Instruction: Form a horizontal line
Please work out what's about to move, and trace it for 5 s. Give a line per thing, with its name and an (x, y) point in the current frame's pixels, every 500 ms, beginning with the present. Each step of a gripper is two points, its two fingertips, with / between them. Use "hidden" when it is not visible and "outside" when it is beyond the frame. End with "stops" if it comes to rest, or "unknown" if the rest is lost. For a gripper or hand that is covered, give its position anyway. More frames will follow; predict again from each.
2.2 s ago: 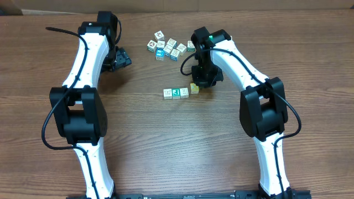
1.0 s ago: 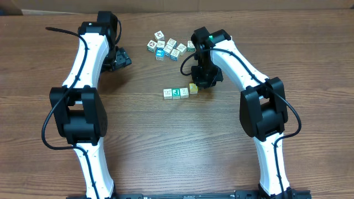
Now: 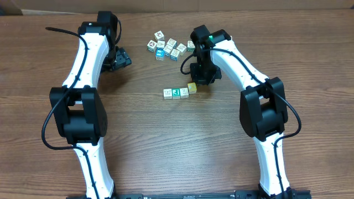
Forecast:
robot's right gripper: (199, 84)/(202, 83) (196, 77)/(199, 77) (196, 81)/(198, 81) (196, 82)/(199, 81) (194, 82)/(197, 82) (195, 84)/(197, 84) (194, 83)/(197, 83) (194, 81)/(195, 81) (191, 81)/(191, 81) (192, 83)/(192, 83) (193, 84)/(193, 84)

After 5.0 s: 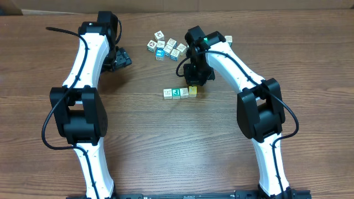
robot's right gripper: (193, 84)/(193, 84) (193, 85)/(193, 85) (190, 80)/(190, 80) (198, 79)/(198, 79) (202, 84)/(202, 84) (199, 87)/(199, 87) (200, 86)/(200, 86) (195, 79)/(195, 79) (193, 79)/(193, 79) (199, 82)/(199, 82) (201, 85)/(201, 85)

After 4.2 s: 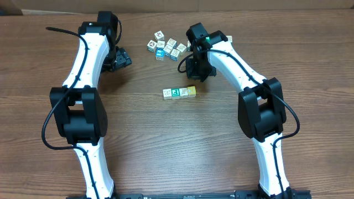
robot's right gripper: (195, 78)/(195, 78) (201, 84)/(201, 84) (199, 82)/(200, 82) (194, 78)/(194, 78) (193, 82)/(193, 82) (193, 83)/(194, 83) (194, 84)/(194, 84) (194, 85)/(194, 85) (193, 81)/(193, 81) (203, 83)/(203, 83) (201, 86)/(201, 86)

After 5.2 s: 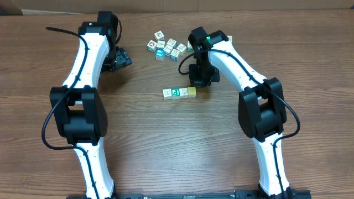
robot's right gripper: (200, 86)/(200, 86) (200, 87)/(200, 87) (200, 87)/(200, 87) (199, 88)/(199, 88) (199, 88)/(199, 88) (199, 87)/(199, 87) (199, 87)/(199, 87) (197, 87)/(197, 87) (199, 86)/(201, 86) (210, 81)/(213, 82) (224, 80)/(224, 80)

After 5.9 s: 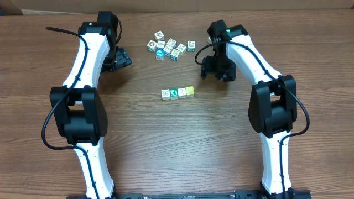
robot's left gripper: (100, 78)/(123, 67) (100, 77)/(123, 67) (128, 79)/(128, 79) (155, 86)/(155, 86) (143, 87)/(143, 87) (134, 75)/(134, 75) (148, 104)/(148, 104) (153, 97)/(153, 97) (155, 98)/(155, 98) (154, 98)/(155, 98) (149, 95)/(149, 95)
robot's right gripper: (205, 77)/(223, 79) (214, 72)/(220, 73) (225, 71)/(225, 71) (219, 76)/(219, 76) (213, 82)/(214, 82) (213, 88)/(213, 88) (207, 86)/(207, 86) (204, 86)/(204, 86) (201, 85)/(201, 85) (201, 83)/(201, 83) (205, 74)/(205, 74)

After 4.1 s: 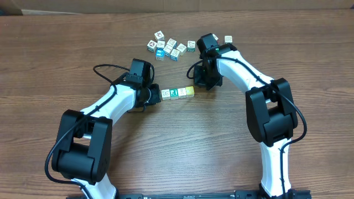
robot's left gripper: (155, 98)/(155, 98) (154, 98)/(154, 98) (148, 91)/(148, 91) (154, 98)/(154, 98) (155, 95)/(155, 95) (155, 94)/(155, 94) (159, 94)/(159, 94) stops
robot's right gripper: (201, 85)/(201, 85) (201, 79)/(201, 79) (206, 75)/(206, 75) (206, 79)/(206, 79) (207, 86)/(207, 86) (202, 88)/(202, 88) (201, 89)/(201, 89) (199, 90)/(199, 90) stops

